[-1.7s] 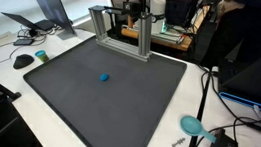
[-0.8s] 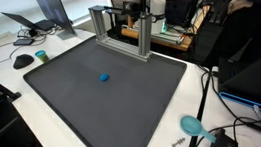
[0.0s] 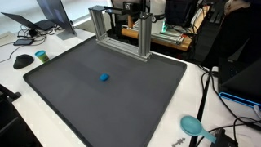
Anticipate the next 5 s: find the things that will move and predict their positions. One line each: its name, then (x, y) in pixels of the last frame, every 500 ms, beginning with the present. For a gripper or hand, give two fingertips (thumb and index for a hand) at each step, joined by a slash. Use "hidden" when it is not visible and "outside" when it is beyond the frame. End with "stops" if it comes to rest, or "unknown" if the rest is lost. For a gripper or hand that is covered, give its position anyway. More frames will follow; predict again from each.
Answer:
human hand: outside outside outside outside (253, 2)/(249, 10) (254, 1)/(251, 8) (255, 1)/(252, 8) (256, 1)/(253, 9) (257, 1)/(255, 9) outside outside
gripper: outside outside outside outside/(137, 1) (121, 3)/(135, 5) (122, 6)/(136, 8) (121, 6)/(135, 8) (122, 5)/(135, 8) (122, 6)/(136, 9) (125, 8)/(134, 10) (126, 9)/(133, 10)

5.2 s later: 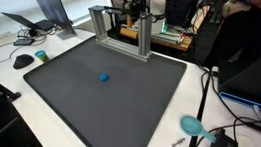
wooden roller with black grip block: (130, 21) (121, 22) (115, 26) (112, 34) (109, 42) (104, 52) (102, 59) (101, 61) (101, 63) (101, 64) (101, 65)
human hand: outside outside (255, 32)/(259, 42) outside outside outside outside outside outside (246, 4)/(240, 13) (245, 8)/(237, 17)
gripper: (125, 8)/(132, 10) (117, 4)/(124, 5) (108, 16)/(115, 18) (104, 25)/(112, 27) (104, 28)/(112, 31) (100, 38)/(106, 41) (97, 46)/(103, 49) (96, 51)/(102, 54) (96, 52)/(102, 55) stops

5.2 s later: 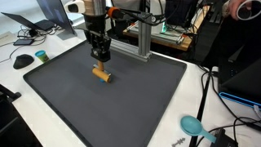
human hand: (244, 10)/(236, 19) (243, 12)/(234, 21) (243, 12)/(230, 22) (242, 13)/(228, 23) (241, 13)/(227, 24) (240, 13)/(227, 24) (239, 13)/(226, 24) (239, 13)/(226, 24) (238, 13)/(225, 24) (237, 13)/(223, 23) (236, 11)/(222, 20)

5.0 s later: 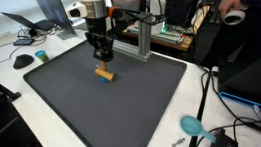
wooden roller with black grip block: (104, 65) (104, 65) (105, 65) (105, 64) (105, 64) (106, 64) (107, 62) (118, 51) (109, 47) (101, 46) (103, 49)
human hand: (236, 11)/(222, 20) (234, 6)/(221, 16) (236, 6)/(223, 17) (237, 6)/(223, 16) (237, 5)/(223, 15) (237, 4)/(223, 14) (237, 3)/(223, 13) outside outside outside outside
gripper: (99, 54)/(106, 57) (99, 54)/(107, 57) (100, 54)/(107, 56) (100, 54)/(107, 56) (100, 53)/(107, 56) (100, 53)/(108, 56) (102, 52)/(109, 54) (111, 44)/(118, 46) (98, 39)/(106, 41) (95, 37)/(105, 37) (97, 39)/(106, 40)

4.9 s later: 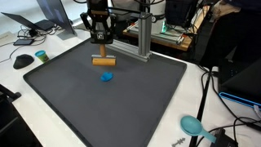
wooden roller with black grip block: (103, 49) (104, 51) (104, 54) (104, 60) (102, 62) (102, 63) (102, 63) (102, 64) (102, 65) stops
gripper: (97, 39)/(106, 39) (98, 42)/(108, 41) (99, 46)/(108, 44) (98, 53)/(106, 51) (96, 56)/(105, 53) (96, 56)/(105, 54) (96, 57)/(105, 54) stops

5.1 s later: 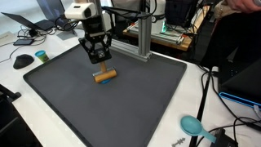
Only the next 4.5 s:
human hand: (238, 1)/(229, 6) (240, 1)/(231, 5) (241, 1)/(231, 4) (241, 1)/(231, 5) (240, 1)/(230, 5) (239, 1)/(229, 5) (245, 0)/(238, 4) (251, 0)/(244, 3) (253, 0)/(246, 4) (255, 0)/(248, 4)

